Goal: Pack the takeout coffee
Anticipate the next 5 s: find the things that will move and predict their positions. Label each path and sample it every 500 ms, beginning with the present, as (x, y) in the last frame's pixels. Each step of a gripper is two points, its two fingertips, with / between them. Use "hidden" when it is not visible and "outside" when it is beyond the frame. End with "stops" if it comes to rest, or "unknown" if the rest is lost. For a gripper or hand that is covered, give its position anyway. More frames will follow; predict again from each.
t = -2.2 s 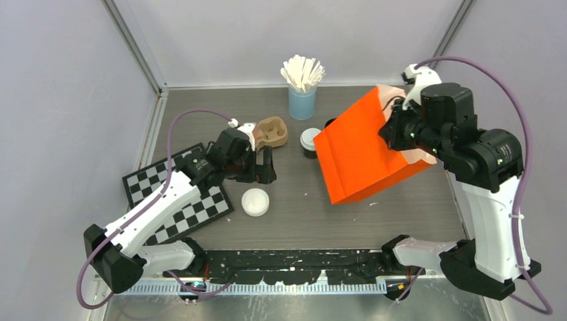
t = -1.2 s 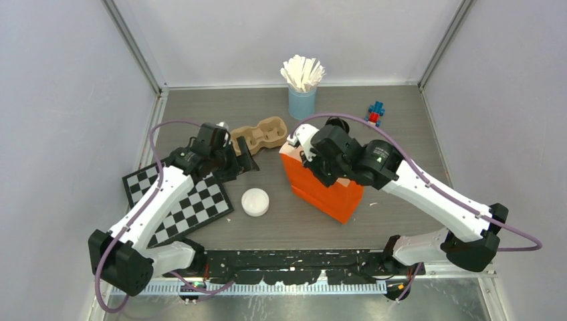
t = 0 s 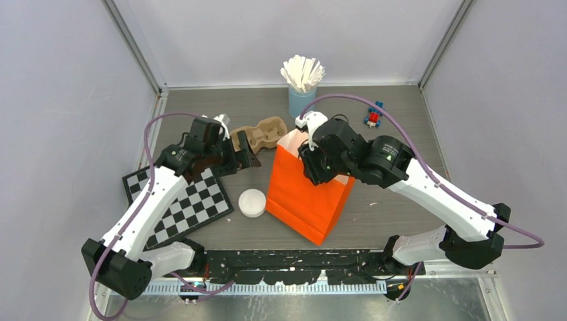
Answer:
robot's left gripper: (237, 171)/(259, 163) (255, 161)/(272, 151) (264, 146)/(281, 136) (276, 143)/(296, 141) (283, 152)/(291, 154) (291, 149)/(291, 149) (288, 153)/(289, 154) (258, 133)/(284, 134) (230, 117)/(254, 122) (245, 126)/(255, 134) (253, 122)/(261, 130)
robot's right gripper: (306, 174)/(315, 168) (317, 172)/(320, 170) (316, 177)/(322, 173) (314, 184)/(321, 179) (312, 186)/(321, 180) (306, 202)/(324, 190) (310, 205)/(325, 192) (319, 166)/(342, 155) (344, 158)/(366, 149) (337, 153)/(361, 148) (347, 146)/(373, 140)

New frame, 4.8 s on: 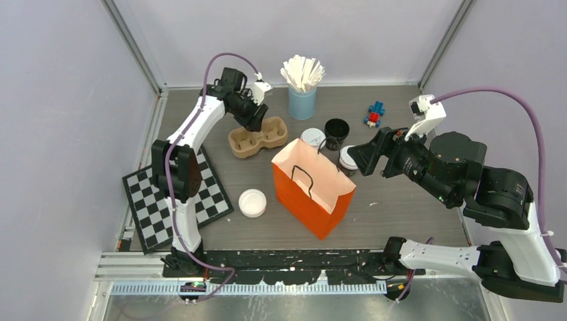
brown cardboard cup carrier: (258, 137) (258, 137) (258, 137) (258, 137) (258, 137) (258, 136) (260, 134) (260, 127) (263, 113) (271, 104) (290, 123)
robot's left gripper: (253, 122)/(260, 129) (255, 125)/(261, 132) (256, 126)/(261, 133) (256, 128)/(261, 135) (257, 130)/(262, 137) (258, 132)/(261, 137) (261, 133)/(264, 138) (260, 128)/(263, 133) (262, 105)/(266, 111) (268, 101)/(270, 109) (288, 119)/(289, 128)
robot's right gripper: (347, 149)/(373, 143) (347, 144)/(374, 139) (347, 143)/(374, 138) (348, 142)/(375, 137) (349, 141)/(376, 137) (353, 141)/(380, 137) (353, 141)/(380, 138) (355, 141)/(381, 139) (347, 150)/(374, 146) (337, 174)/(362, 171) (337, 171)/(359, 169)

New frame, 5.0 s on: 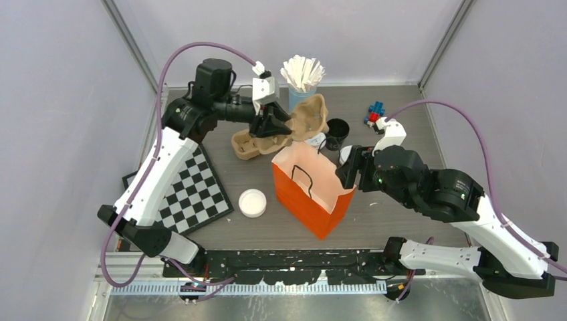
orange paper bag: (313, 188) (313, 188) (313, 188) (312, 191) (308, 197) (310, 198) (316, 201) (323, 200) (330, 196) (335, 195) (336, 194)
brown cardboard cup carrier: (291, 125) (310, 138) (315, 143) (309, 155) (304, 166) (304, 171) (304, 181) (311, 191) (322, 195) (330, 193) (330, 193)
robot's left gripper: (291, 121)/(292, 130) (307, 133)/(306, 142) (314, 138)/(312, 147) (311, 151)/(309, 159) (305, 162)/(303, 170) (305, 166)/(303, 175) (305, 174)/(302, 183) (310, 185)/(305, 193) (324, 186)/(318, 193) stops
robot's right gripper: (338, 170)/(360, 169) (368, 171)/(389, 175) (370, 169)/(392, 174) (354, 169)/(376, 176) (341, 182)/(358, 191) (334, 192)/(343, 198) (352, 191)/(354, 191) (353, 191)/(356, 192) (357, 194)/(360, 194) (360, 196)/(363, 196) (363, 194)/(370, 196)

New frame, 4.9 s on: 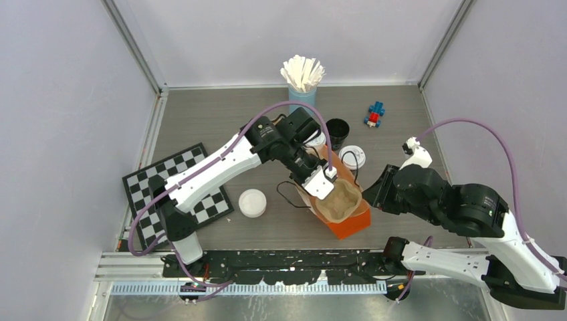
orange paper bag: (336, 194) (335, 193) (335, 192) (334, 188) (331, 175) (332, 172) stops
brown cardboard cup carrier: (330, 193) (330, 193) (330, 192) (328, 186) (328, 168) (333, 160) stops
robot's left gripper: (329, 184)/(322, 193) (333, 179)/(326, 187) (330, 184)/(324, 192) (329, 183)/(323, 191) (326, 161)/(322, 170) (329, 154)/(325, 163) stops
robot's right gripper: (362, 194)/(369, 196) (369, 197)/(372, 198) (373, 191)/(377, 191) (367, 183)/(371, 183) (368, 185)/(375, 185) (360, 176)/(372, 180) (370, 160)/(380, 167) (372, 155)/(382, 163) (366, 155)/(373, 161) (370, 159)/(377, 166) (368, 163)/(371, 166)

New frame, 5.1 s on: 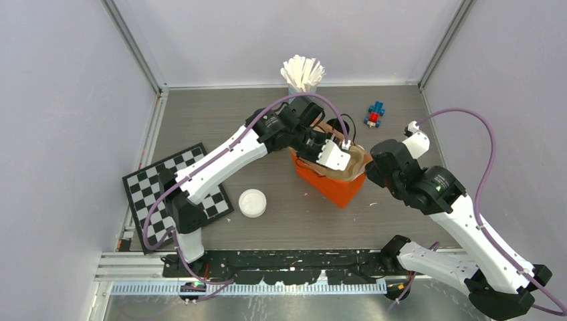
orange paper bag: (331, 169) (330, 169) (329, 169) (328, 170) (327, 173) (326, 177) (324, 182) (321, 185) (326, 179) stops
brown cardboard cup carrier: (331, 157) (330, 155) (330, 156) (330, 158) (329, 161) (327, 165) (324, 171) (321, 179) (325, 174) (326, 175) (324, 181)
robot's left gripper: (327, 150)/(323, 158) (326, 148)/(322, 156) (330, 150)/(325, 160) (338, 143)/(328, 164) (338, 135)/(327, 164) (338, 135)/(330, 166) (335, 135)/(332, 168) (305, 122)/(316, 141) (281, 141)/(296, 149) (274, 135)/(288, 140) (278, 141)/(292, 143)
robot's right gripper: (369, 166)/(371, 167) (366, 166)/(366, 166) (361, 166)/(361, 166) (361, 165)/(361, 166) (361, 168)/(362, 168) (363, 172)/(363, 172) (361, 182)/(361, 182) (360, 186)/(362, 187) (368, 180)/(374, 183) (348, 151)/(354, 151) (324, 149)/(330, 149)

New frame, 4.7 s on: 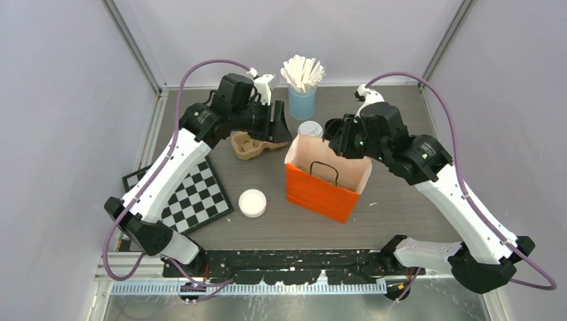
orange paper bag: (327, 178) (327, 178) (334, 176) (324, 182) (323, 182) (315, 182) (308, 184) (304, 189) (302, 196) stops
brown cardboard cup carrier: (324, 181) (324, 181) hidden (323, 188) (323, 188) (315, 182) (307, 177) (301, 182) (299, 193) stops
robot's left gripper: (278, 135)/(291, 138) (281, 145)/(294, 147) (305, 147)/(305, 147) (276, 155)/(294, 158) (279, 158)/(290, 159) (286, 155)/(286, 155) (284, 153)/(284, 153) (280, 156)/(280, 156) (277, 164)/(278, 164) stops
robot's right gripper: (331, 144)/(337, 145) (321, 135)/(335, 135) (353, 140)/(380, 143) (355, 154)/(379, 159) (353, 153)/(375, 160) (347, 150)/(370, 155) (342, 136)/(365, 141) (360, 130)/(384, 136) (350, 144)/(374, 146) (346, 151)/(370, 148) (344, 154)/(367, 151)

